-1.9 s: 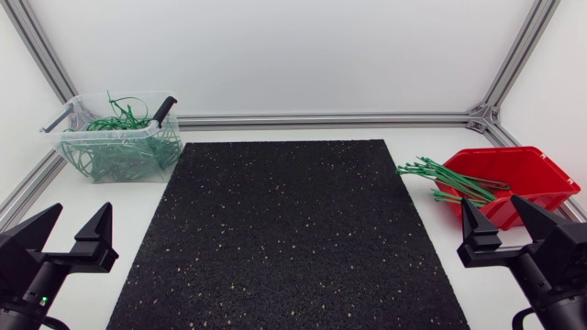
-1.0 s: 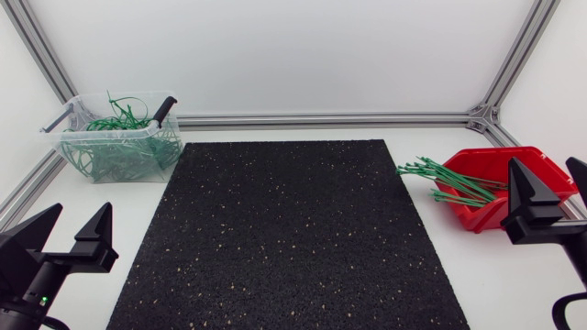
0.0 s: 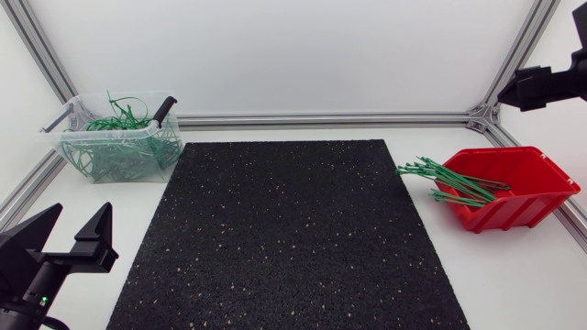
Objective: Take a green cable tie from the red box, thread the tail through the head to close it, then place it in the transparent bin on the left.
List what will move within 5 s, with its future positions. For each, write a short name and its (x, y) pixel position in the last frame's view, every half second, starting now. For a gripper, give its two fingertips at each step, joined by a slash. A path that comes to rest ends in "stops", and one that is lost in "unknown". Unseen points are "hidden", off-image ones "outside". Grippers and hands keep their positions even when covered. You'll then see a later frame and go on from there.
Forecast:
green cable tie: (470, 201) (470, 201) (470, 201) (470, 201) (470, 201) (470, 203) (472, 201) (482, 185) (485, 170) (462, 157) (434, 151)
robot's left gripper: (63, 205)/(115, 204) (63, 205)/(115, 204) (63, 205)/(115, 204) (63, 205)/(115, 204) (63, 205)/(115, 204) (63, 205)/(115, 204) (63, 205)/(115, 204) (63, 205)/(116, 204) (62, 202)/(115, 202) (74, 184)/(120, 185) (129, 156)/(160, 164)
robot's right gripper: (492, 100)/(544, 89) (469, 168)/(489, 136) (460, 219)/(460, 190) (450, 217)/(449, 200) (443, 216)/(442, 203) (443, 209)/(443, 198) (443, 207)/(443, 205) (450, 187)/(450, 187) (461, 152)/(461, 152) (436, 138)/(436, 138) (407, 94)/(407, 94)

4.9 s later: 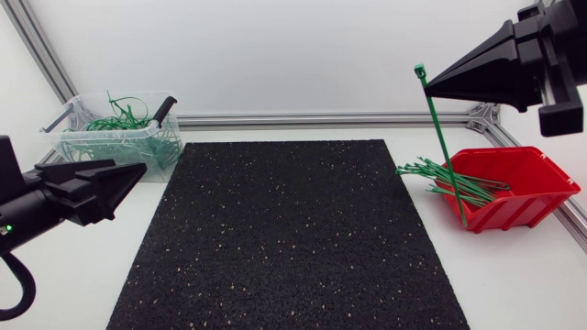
green cable tie: (444, 147) (394, 167) (345, 188) (313, 198) (305, 209) (302, 215) (302, 210) (308, 188) (306, 163) (307, 151) (301, 154)
robot's left gripper: (118, 163)/(151, 167) (181, 150)/(197, 174) (226, 126)/(229, 149) (263, 147)/(266, 173) (278, 157)/(282, 184) (286, 166)/(291, 193) (289, 167)/(298, 193) (275, 147)/(294, 166) (265, 137)/(295, 155) (274, 125)/(311, 144) (276, 129)/(313, 144)
robot's right gripper: (418, 93)/(418, 93) (365, 111)/(365, 111) (309, 122)/(309, 122) (285, 125)/(285, 125) (279, 136)/(279, 136) (280, 136)/(280, 136) (282, 132)/(282, 132) (295, 111)/(295, 111) (294, 100)/(294, 100) (297, 83)/(297, 83) (289, 87)/(289, 87)

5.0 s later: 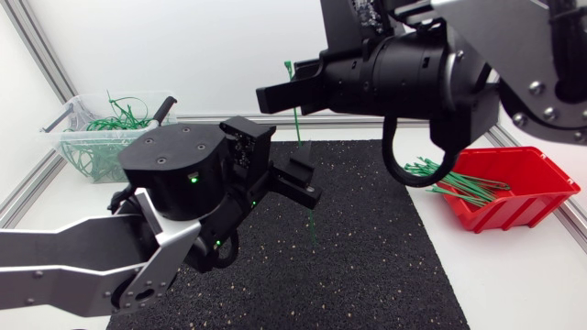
green cable tie: (301, 154) (298, 159) (273, 159) (268, 151) (253, 162) (238, 173) (233, 170) (230, 164) stops
robot's left gripper: (276, 129)/(313, 144) (274, 122)/(304, 132) (286, 121)/(290, 122) (283, 116)/(283, 116) (266, 127)/(267, 127) (262, 139)/(262, 139) (257, 125)/(257, 125) (251, 115)/(251, 115) (246, 117)/(246, 117) stops
robot's right gripper: (289, 87)/(289, 87) (286, 94)/(286, 94) (285, 94)/(285, 94) (277, 91)/(293, 88) (297, 95)/(313, 91) (283, 128)/(292, 120) (266, 176)/(272, 161) (234, 194)/(239, 178) (218, 176)/(224, 164) (216, 169)/(222, 160) (217, 167)/(221, 161)

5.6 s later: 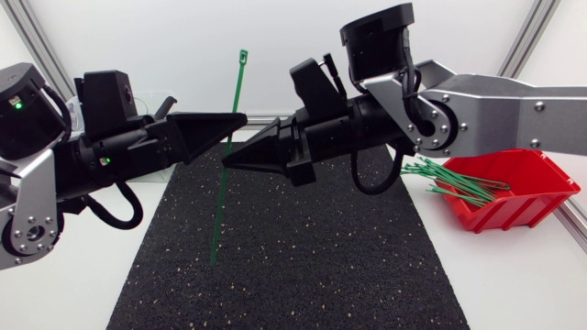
green cable tie: (227, 158) (244, 169) (266, 195) (264, 207) (263, 217) (262, 221) (261, 224) (261, 224) (260, 221) (249, 201) (240, 193)
robot's left gripper: (248, 120)/(248, 120) (221, 115)/(224, 115) (216, 122)/(216, 125) (241, 148)/(242, 156) (251, 155)/(251, 163) (253, 157)/(254, 163) (253, 157)/(254, 161) (254, 157)/(254, 158) (253, 155)/(253, 155) (240, 132)/(240, 132) (214, 109)/(214, 109)
robot's right gripper: (219, 163)/(219, 163) (237, 171)/(237, 171) (260, 199)/(260, 199) (257, 213)/(257, 213) (258, 222)/(258, 222) (255, 227)/(255, 227) (256, 228)/(256, 228) (255, 228)/(255, 228) (255, 230)/(255, 229) (278, 231)/(282, 207) (298, 241)/(306, 196)

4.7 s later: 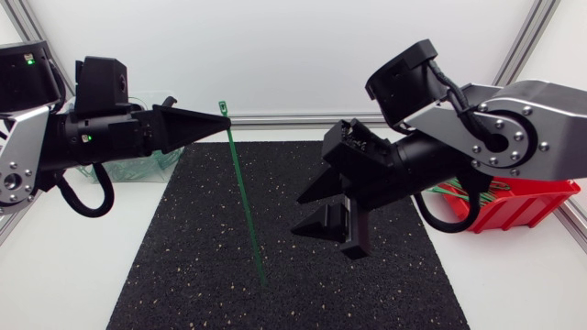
green cable tie: (244, 193) (238, 193) (236, 223) (230, 229) (226, 234) (218, 239) (214, 241) stops
robot's left gripper: (231, 124)/(231, 124) (223, 122)/(223, 122) (230, 144)/(230, 144) (229, 143)/(229, 143) (226, 144)/(226, 144) (230, 145)/(230, 145) (232, 155)/(232, 155) stops
robot's right gripper: (288, 236)/(295, 203) (301, 257)/(309, 202) (296, 261)/(301, 199) (291, 238)/(282, 183) (268, 229)/(243, 192) (251, 241)/(220, 219) (238, 262)/(206, 255) (229, 287)/(194, 289) (218, 302)/(185, 307) (207, 300)/(190, 302) (200, 301)/(194, 302)

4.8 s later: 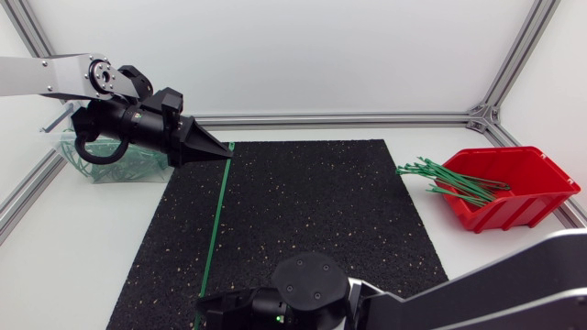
green cable tie: (213, 243) (212, 243) (227, 241) (243, 239) (259, 237) (259, 245) (256, 256) (253, 266) (251, 270) (243, 234) (248, 205)
robot's left gripper: (232, 158)/(232, 158) (232, 159)/(232, 159) (232, 159)/(232, 159) (232, 163)/(232, 163) (249, 168)/(249, 168) (259, 156)/(259, 156) (242, 146)/(242, 146) (232, 177)/(232, 177) (238, 183)/(238, 183) (236, 171)/(236, 171) (234, 158)/(234, 158)
robot's right gripper: (202, 301)/(194, 302) (198, 301)/(196, 301) (201, 286)/(201, 285) (215, 272)/(215, 272) (244, 295)/(244, 295) (256, 326)/(256, 326) outside outside (229, 308)/(229, 308) (211, 226)/(211, 226) (216, 180)/(216, 180)

